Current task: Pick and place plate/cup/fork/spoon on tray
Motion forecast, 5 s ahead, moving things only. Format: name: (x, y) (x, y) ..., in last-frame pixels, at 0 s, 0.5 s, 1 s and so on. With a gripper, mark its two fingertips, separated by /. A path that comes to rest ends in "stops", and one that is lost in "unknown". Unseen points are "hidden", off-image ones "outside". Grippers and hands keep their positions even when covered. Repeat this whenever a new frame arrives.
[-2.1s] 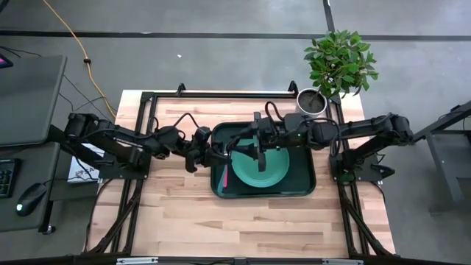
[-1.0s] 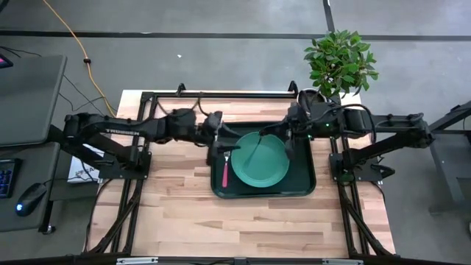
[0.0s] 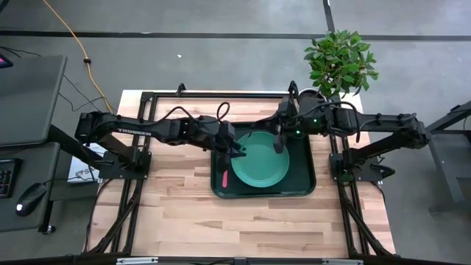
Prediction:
spoon with blue handle: (245, 142) (238, 143) (226, 150) (216, 159) (215, 166) (217, 170) (218, 167) stops
robot's left gripper: (245, 150)/(246, 155) (238, 149)/(238, 149) (229, 156)/(229, 156) (217, 166)/(217, 166) (219, 181)/(219, 181) (220, 181)/(220, 181) (221, 178)/(221, 178) (220, 177)/(220, 177) (220, 175)/(220, 175) (220, 176)/(220, 176) (221, 179)/(221, 179)
robot's right gripper: (257, 122)/(257, 122) (262, 126)/(263, 125) (280, 132)/(284, 124) (285, 149)/(288, 145) (280, 151)/(283, 147) stops

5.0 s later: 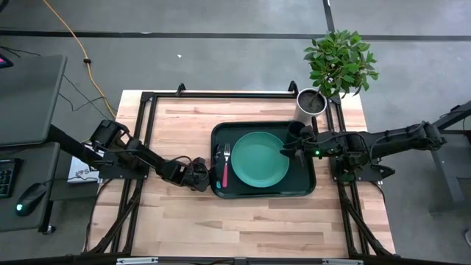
robot's left gripper: (221, 179)/(221, 179) (220, 179)/(220, 179) (221, 179)/(221, 179) (221, 179)/(221, 179) (221, 179)/(222, 179) (222, 179)/(222, 179) (221, 180)/(223, 179) (220, 179)/(224, 178) (221, 177)/(226, 175) (219, 178)/(224, 177) (221, 164)/(225, 163)

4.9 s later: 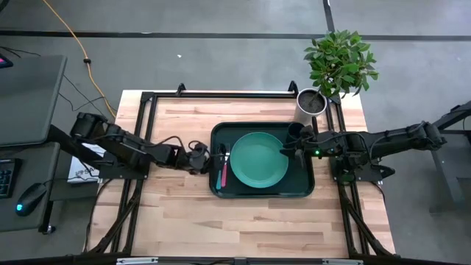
robot's left gripper: (219, 169)/(224, 168) (226, 140)/(226, 140) (198, 125)/(198, 125) (183, 129)/(183, 129) (174, 129)/(174, 129) (171, 129)/(171, 129) (168, 131)/(168, 131) (159, 133)/(159, 133) (172, 142)/(172, 142) (184, 157)/(184, 157) (182, 165)/(182, 165)
robot's right gripper: (280, 151)/(283, 146) (279, 148)/(281, 144) (278, 144)/(278, 141) (284, 138)/(284, 138) (284, 138)/(284, 138) (284, 137)/(284, 137) (284, 135)/(284, 135) (284, 135)/(284, 135) (284, 135)/(284, 135) (284, 135)/(284, 135) (284, 139)/(284, 139)

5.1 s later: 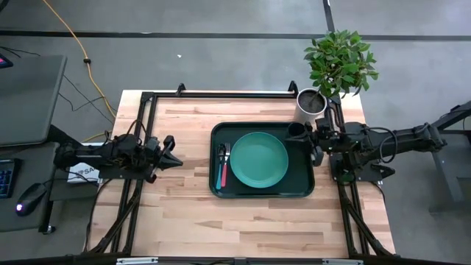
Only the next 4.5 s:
robot's right gripper: (285, 140)/(285, 140) (307, 143)/(307, 143) (307, 153)/(307, 153) (301, 155)/(301, 155) (295, 155)/(295, 155) stops

